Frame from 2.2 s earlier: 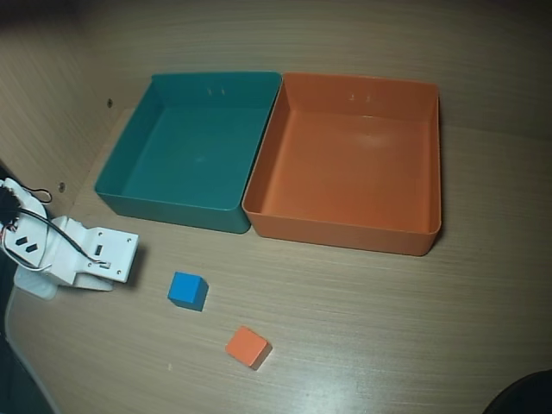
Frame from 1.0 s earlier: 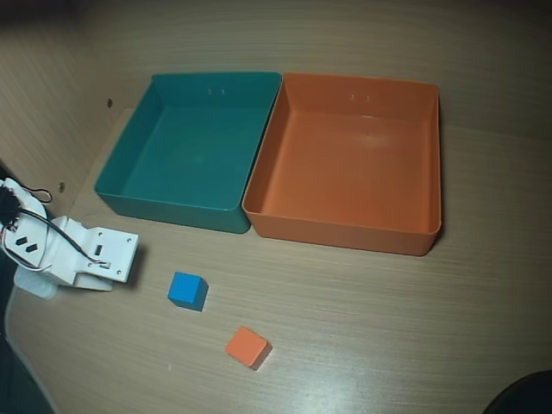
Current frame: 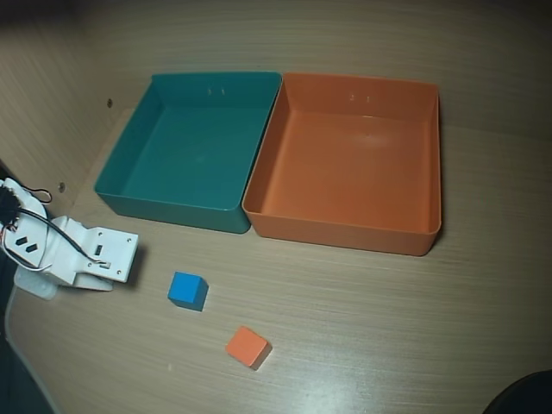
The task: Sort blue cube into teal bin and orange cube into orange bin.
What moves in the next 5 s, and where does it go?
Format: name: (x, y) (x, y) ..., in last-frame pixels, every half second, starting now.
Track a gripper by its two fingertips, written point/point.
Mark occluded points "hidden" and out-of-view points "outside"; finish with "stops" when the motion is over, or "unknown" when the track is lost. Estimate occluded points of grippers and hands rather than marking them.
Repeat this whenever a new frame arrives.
gripper: (110, 292)/(111, 289) (110, 292)/(111, 289) (111, 292)/(112, 288) (102, 275)/(106, 265) (157, 291)/(174, 248) (185, 309)/(199, 269) (193, 317)/(205, 278) (203, 320)/(203, 320) (205, 321)/(217, 285) (215, 334)/(223, 276) (162, 327)/(160, 268)

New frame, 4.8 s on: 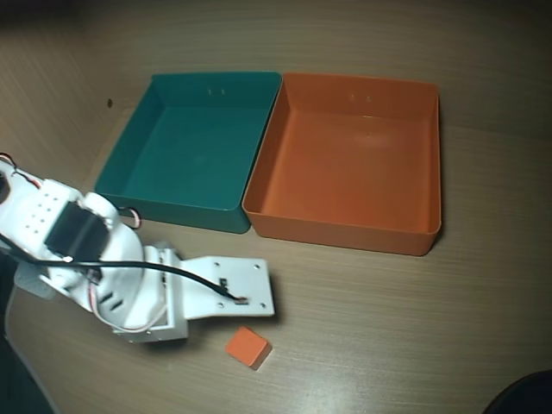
blue cube: hidden (179, 304) hidden hidden hidden (185, 315) (184, 268) (183, 184) (171, 166) (173, 160) (188, 160)
gripper: (181, 332)/(183, 274) (162, 326)/(158, 267) (166, 330)/(160, 273) (180, 339)/(173, 283) (180, 340)/(177, 313) (182, 341)/(180, 320) (176, 304)/(177, 281) (192, 168)/(193, 148) (175, 170)/(173, 155) (183, 172)/(180, 157) (200, 167)/(196, 152)

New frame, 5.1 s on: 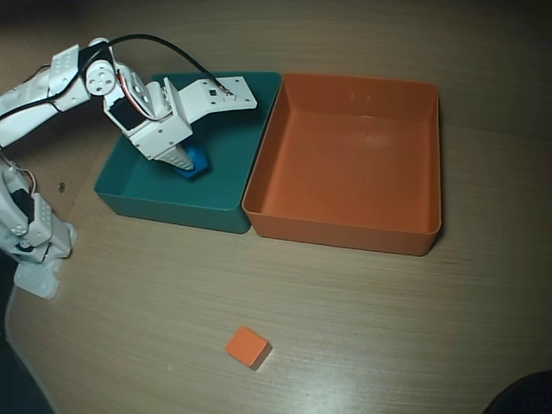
blue cube: (191, 160) (206, 175) (206, 175) (206, 175) (206, 175) (206, 175) hidden hidden hidden hidden hidden
orange cube: (248, 348) (248, 348) (248, 348) (248, 348) hidden hidden hidden hidden (267, 236) (280, 214) (301, 177)
gripper: (200, 167)/(195, 149) (199, 169)/(192, 134) (190, 198)/(190, 198) (200, 295)/(205, 284) (234, 369)/(270, 305) (245, 380)/(277, 326) (249, 370)/(276, 320) (250, 371)/(261, 351) (267, 331)/(277, 306) (284, 204)/(286, 181) (311, 145)/(308, 125)

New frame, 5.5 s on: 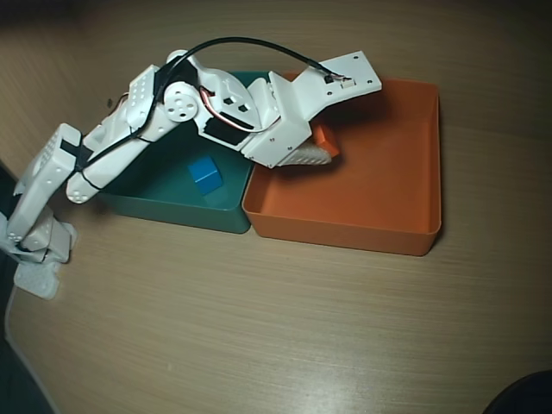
orange cube: (322, 141) (328, 169) (330, 180) stops
gripper: (336, 159)/(332, 141) (337, 158)/(329, 125) (337, 158)/(327, 120) (336, 158)/(336, 157) (315, 171)/(315, 170) (150, 248)/(150, 247) (117, 279)/(117, 278) (135, 297)/(136, 296) (107, 294)/(108, 293) stops

